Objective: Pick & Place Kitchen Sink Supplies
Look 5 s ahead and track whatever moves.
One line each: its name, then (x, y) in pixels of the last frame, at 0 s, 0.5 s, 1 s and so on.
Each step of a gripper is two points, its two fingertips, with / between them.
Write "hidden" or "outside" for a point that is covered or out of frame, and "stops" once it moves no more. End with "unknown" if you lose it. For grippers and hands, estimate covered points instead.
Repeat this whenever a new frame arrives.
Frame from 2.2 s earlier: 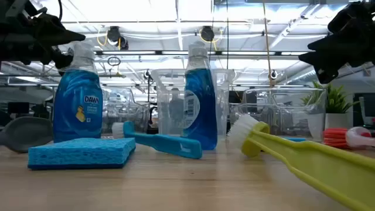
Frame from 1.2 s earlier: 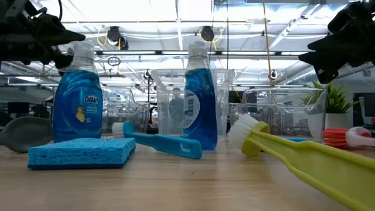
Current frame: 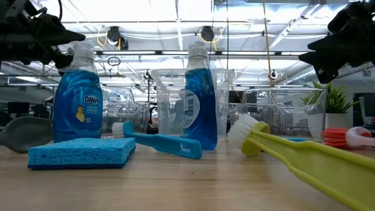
robot's left gripper: (94, 54)/(84, 38) (94, 54)/(84, 38) (94, 54)/(84, 38) (94, 54)/(84, 37) (94, 44)/(83, 25) (88, 29)/(73, 8) (88, 27)/(72, 7) (88, 28)/(72, 7) (86, 26)/(69, 5) (87, 33)/(71, 13) (87, 36)/(72, 16)
robot's right gripper: (307, 56)/(301, 64) (304, 35)/(297, 45) (303, 34)/(298, 46) (303, 33)/(297, 44) (304, 16)/(297, 28) (305, 5)/(298, 18) outside outside outside outside outside

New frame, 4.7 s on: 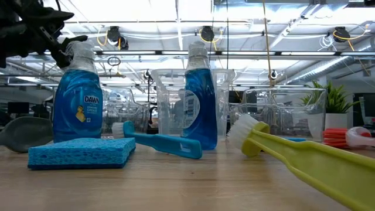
robot's left gripper: (87, 36)/(72, 16) (87, 36)/(72, 16) (88, 36)/(73, 16) (89, 37)/(74, 17) (89, 37)/(74, 17) (89, 37)/(74, 17) (89, 42)/(75, 23) stops

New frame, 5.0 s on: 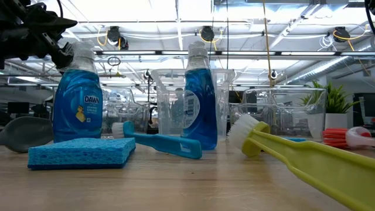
robot's left gripper: (89, 43)/(75, 24) (89, 44)/(75, 24) (91, 46)/(78, 27) (91, 46)/(78, 27) (91, 46)/(78, 27) (91, 46)/(78, 27) (91, 46)/(78, 27) (91, 53)/(79, 34) (93, 54)/(83, 37) stops

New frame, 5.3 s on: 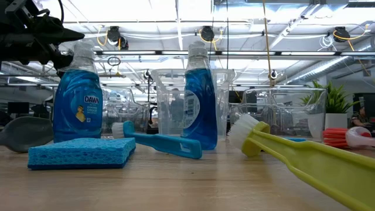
blue dish soap bottle: hidden hidden hidden hidden hidden hidden (321, 5) (301, 18) (284, 32) (280, 54) (277, 74)
robot's right gripper: outside outside outside outside outside outside outside outside/(297, 12) (281, 19)/(287, 29) (275, 45)/(283, 52) (269, 69)/(278, 74)

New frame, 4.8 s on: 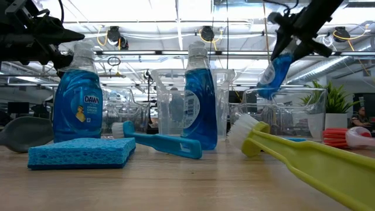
blue dish soap bottle: (278, 69) (276, 81) (275, 93) (275, 102) (274, 106) (274, 109) (269, 111) stops
robot's right gripper: (272, 61)/(280, 66) (268, 79)/(278, 83) (267, 91)/(277, 95) (269, 92)/(279, 96) (267, 95)/(277, 98) (267, 99)/(279, 103) (263, 97)/(276, 102) (261, 92)/(274, 97) (262, 74)/(273, 81) (261, 48)/(269, 58) (264, 32)/(269, 43)

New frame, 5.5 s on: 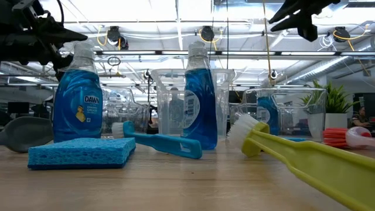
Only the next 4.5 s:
robot's left gripper: (94, 57)/(86, 38) (94, 57)/(86, 38) (95, 45)/(85, 26) (95, 41)/(86, 22) (85, 22)/(79, 3) (92, 30)/(90, 12) (55, 26)/(56, 4) outside outside outside
robot's right gripper: (269, 23)/(271, 28) (275, 13)/(275, 14) (281, 18)/(281, 18) (289, 15)/(289, 15) (295, 2)/(295, 2) (293, 11)/(293, 11) (289, 21)/(289, 21) stops

